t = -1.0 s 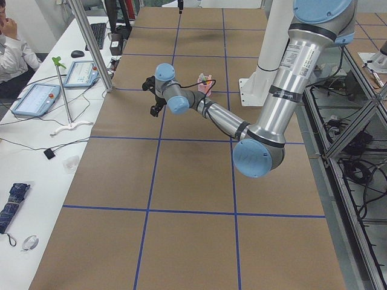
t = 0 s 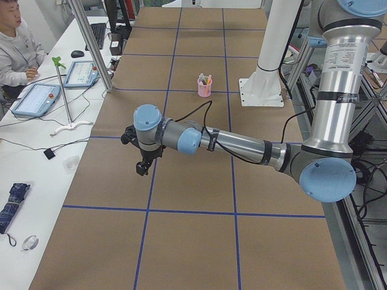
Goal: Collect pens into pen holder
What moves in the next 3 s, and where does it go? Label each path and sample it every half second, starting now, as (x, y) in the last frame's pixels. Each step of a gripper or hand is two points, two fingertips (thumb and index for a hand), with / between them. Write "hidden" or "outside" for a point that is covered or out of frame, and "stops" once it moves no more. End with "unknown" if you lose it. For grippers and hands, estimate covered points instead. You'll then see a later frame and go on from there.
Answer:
human hand: (34, 69)/(38, 74) (34, 69)/(38, 74) (33, 68)/(38, 73) (33, 68)/(38, 72) (34, 68)/(38, 72) (34, 68)/(38, 72) (39, 45)/(45, 48)
robot's left gripper: (147, 174)/(160, 158) (160, 216)/(170, 196) (169, 222)/(175, 200) (180, 223)/(184, 200) stops

